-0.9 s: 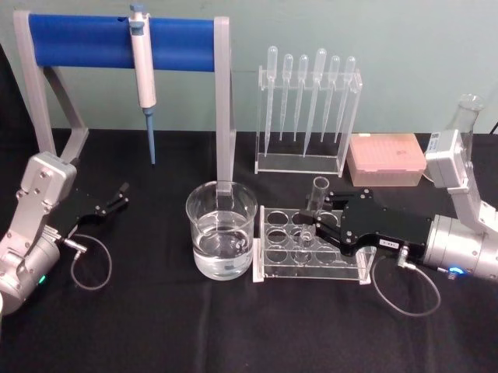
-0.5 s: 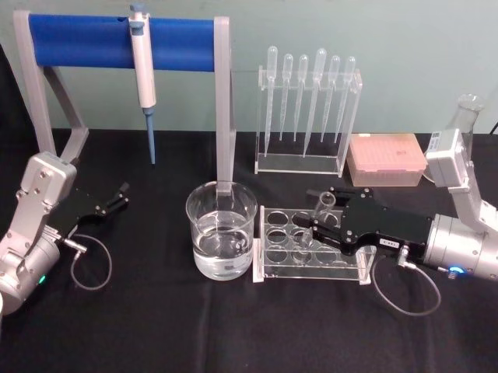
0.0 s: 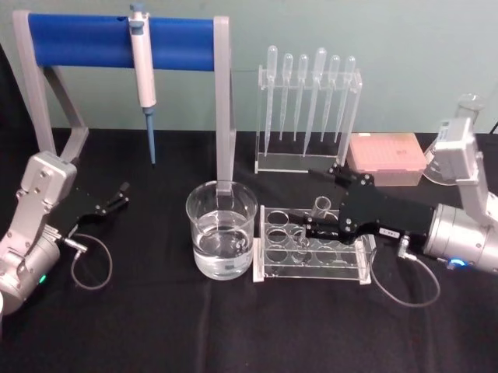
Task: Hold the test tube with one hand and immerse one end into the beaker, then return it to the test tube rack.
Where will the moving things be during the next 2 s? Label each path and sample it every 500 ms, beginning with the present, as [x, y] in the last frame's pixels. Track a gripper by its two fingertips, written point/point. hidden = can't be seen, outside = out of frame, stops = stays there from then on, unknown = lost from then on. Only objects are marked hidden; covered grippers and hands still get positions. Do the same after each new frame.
robot's right gripper: [292, 218]/[311, 177] [331, 136]/[373, 101] [401, 149]/[454, 137] [398, 161]/[450, 149] [399, 160]/[451, 148]

